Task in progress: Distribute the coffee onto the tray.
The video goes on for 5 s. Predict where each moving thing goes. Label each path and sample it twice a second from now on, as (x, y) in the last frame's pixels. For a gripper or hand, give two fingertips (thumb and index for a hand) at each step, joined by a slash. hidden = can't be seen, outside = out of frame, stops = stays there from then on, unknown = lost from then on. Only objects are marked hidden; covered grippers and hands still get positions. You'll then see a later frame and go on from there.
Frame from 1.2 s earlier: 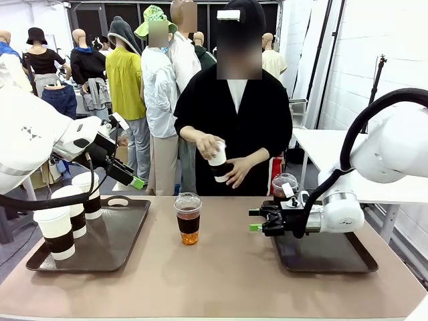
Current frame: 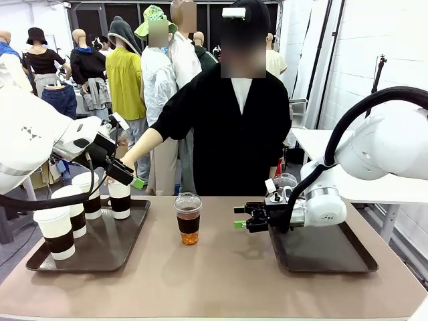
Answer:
clear plastic cup of iced coffee: (189, 218) (189, 218) (189, 218) (189, 218) (189, 218) (189, 218) (189, 218) (189, 218) (188, 218) (194, 216) (203, 212)
hand on the left: (131, 177)/(110, 183) (166, 174)/(152, 182) (209, 177)/(201, 186) (197, 193)/(189, 200) (198, 194)/(191, 201) (198, 194)/(192, 202) (202, 191)/(197, 199) outside outside outside outside
robot's right gripper: (234, 212)/(234, 224) (225, 209)/(224, 221) (213, 211)/(212, 224) (207, 212)/(206, 225) (200, 216)/(199, 229) (197, 214)/(195, 228) (192, 216)/(191, 229) (186, 217)/(185, 230) (183, 217)/(182, 228) (182, 217)/(182, 228) (190, 211)/(192, 222)

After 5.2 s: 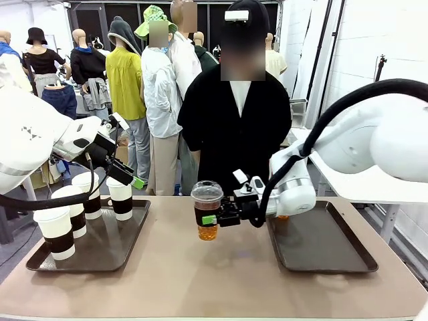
clear plastic cup of iced coffee: (207, 210) (237, 212) (263, 213) (281, 214) (289, 216) stops
robot's right gripper: (199, 210)/(202, 220) (229, 213)/(233, 224) (254, 212)/(258, 223) (274, 213)/(276, 223) (282, 215)/(284, 225) (286, 214)/(287, 225) (285, 216)/(286, 226) (285, 216)/(286, 228) (286, 216)/(287, 228) (295, 221)/(296, 232) (307, 226)/(306, 237)

